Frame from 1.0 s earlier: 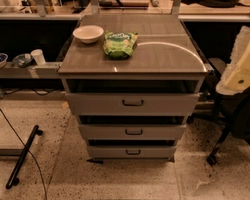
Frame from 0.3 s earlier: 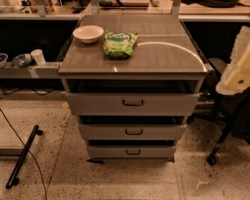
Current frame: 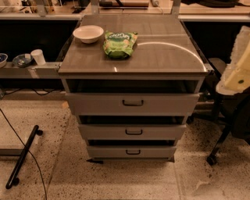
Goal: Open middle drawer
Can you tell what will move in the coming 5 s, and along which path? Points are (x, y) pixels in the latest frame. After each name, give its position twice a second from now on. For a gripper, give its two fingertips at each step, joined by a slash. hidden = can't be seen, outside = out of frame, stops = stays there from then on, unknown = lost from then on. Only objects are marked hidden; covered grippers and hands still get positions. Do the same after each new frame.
robot gripper with yellow padded fingers: (222, 90)/(238, 0) (220, 87)/(235, 0) (215, 79)/(224, 0) (214, 73)/(221, 6) (213, 67)/(219, 12) (212, 63)/(217, 16) (212, 62)/(216, 18) (212, 65)/(217, 16) (214, 73)/(221, 6) (215, 76)/(223, 4) (218, 84)/(230, 0)

